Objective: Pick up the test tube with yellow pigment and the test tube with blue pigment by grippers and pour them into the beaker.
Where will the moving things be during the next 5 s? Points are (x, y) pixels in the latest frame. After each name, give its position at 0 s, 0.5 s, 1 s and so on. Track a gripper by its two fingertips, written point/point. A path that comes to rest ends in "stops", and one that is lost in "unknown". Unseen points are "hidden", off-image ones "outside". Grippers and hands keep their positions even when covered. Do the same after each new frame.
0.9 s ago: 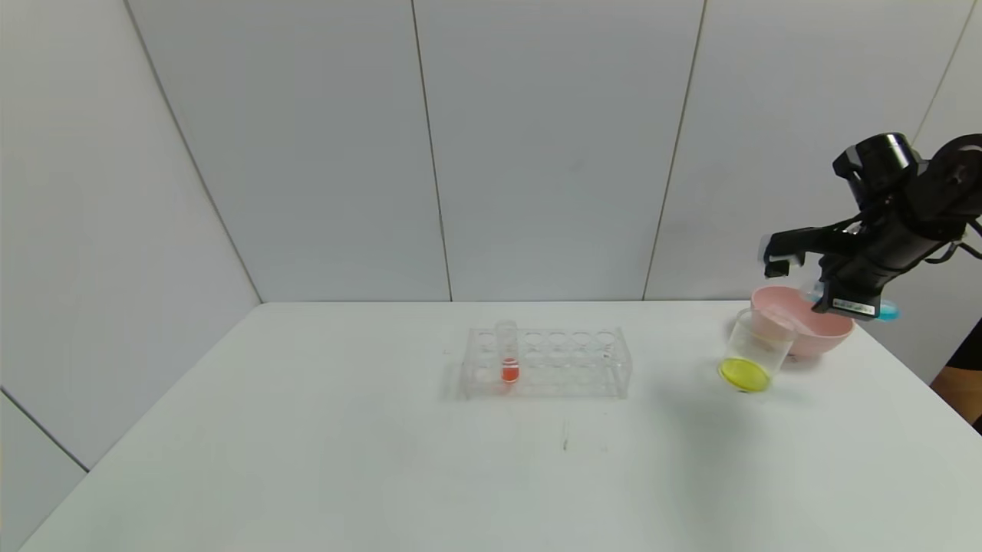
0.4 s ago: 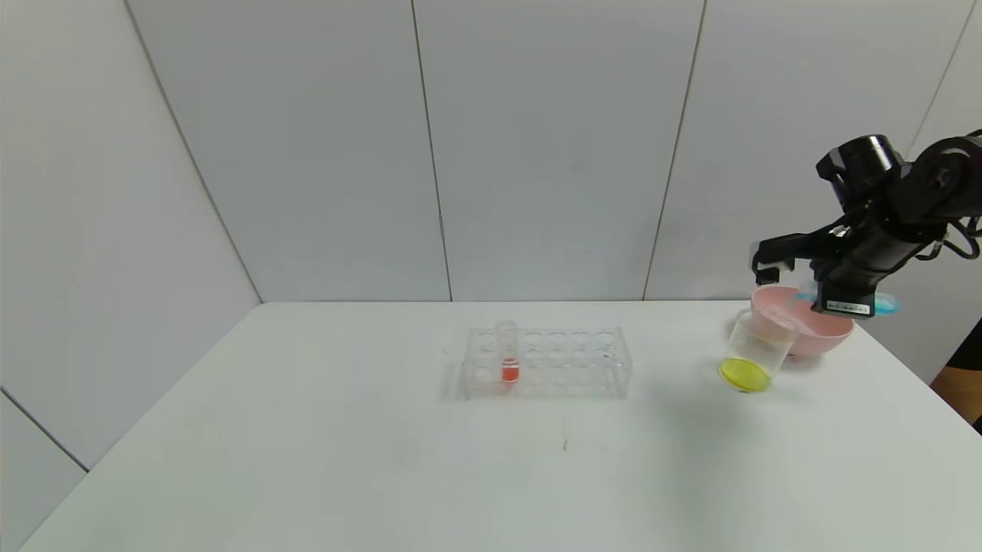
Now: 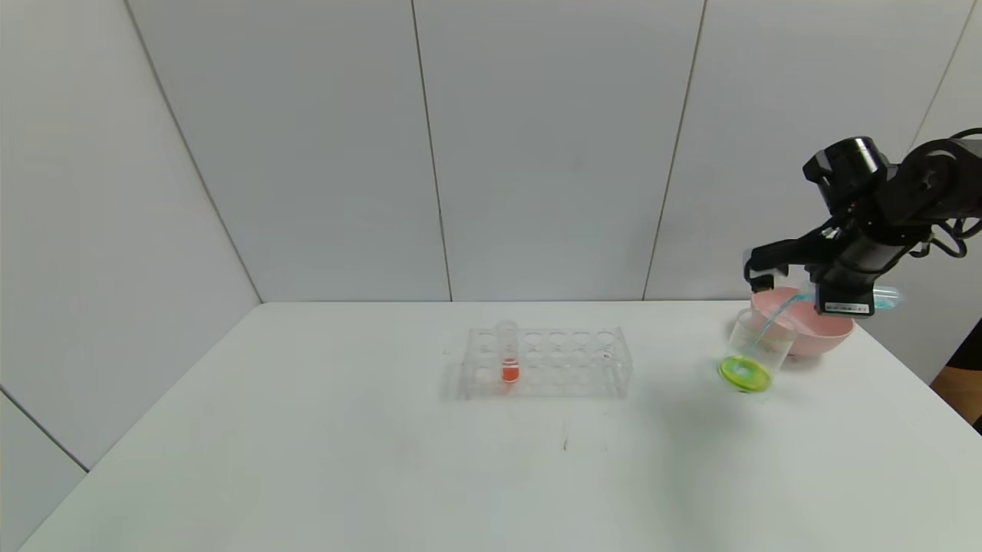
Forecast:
clear test tube for blue pigment: (852, 294) (854, 289) (855, 279) (839, 280) (800, 266) (773, 218) (799, 227) (800, 268) (789, 282) (789, 301) (790, 319)
robot's right gripper: (818, 306)/(817, 289) (820, 303)/(817, 286) (825, 294)/(821, 276) (809, 294)/(806, 277) (769, 270)/(773, 254) (756, 197)/(769, 191) (787, 207)/(801, 202) (793, 246)/(807, 244) (783, 255)/(796, 253) (767, 259)/(790, 256) (755, 253)/(793, 248)

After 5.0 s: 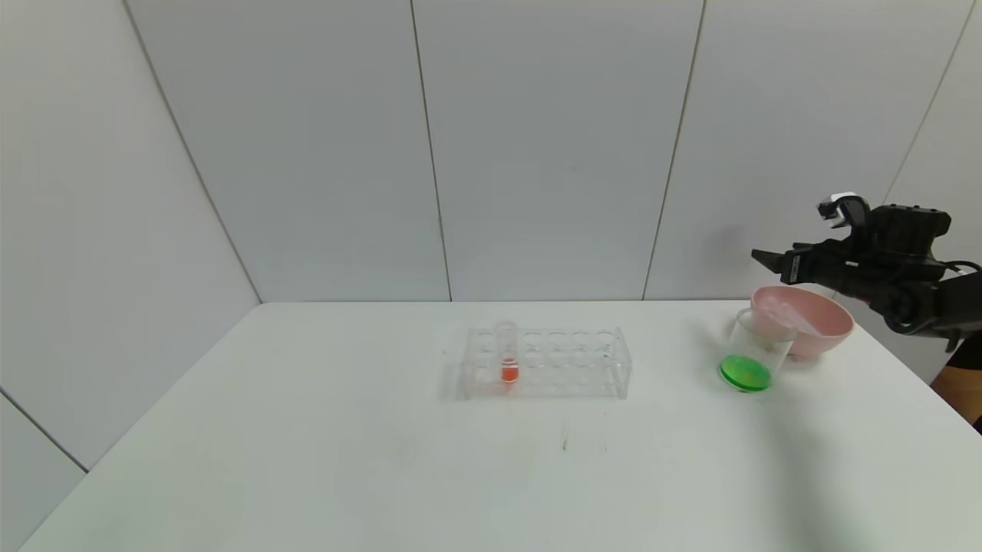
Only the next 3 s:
robot's right gripper: (755, 253)/(793, 248) (703, 223)/(750, 219) (751, 194)/(813, 188) outside outside stops

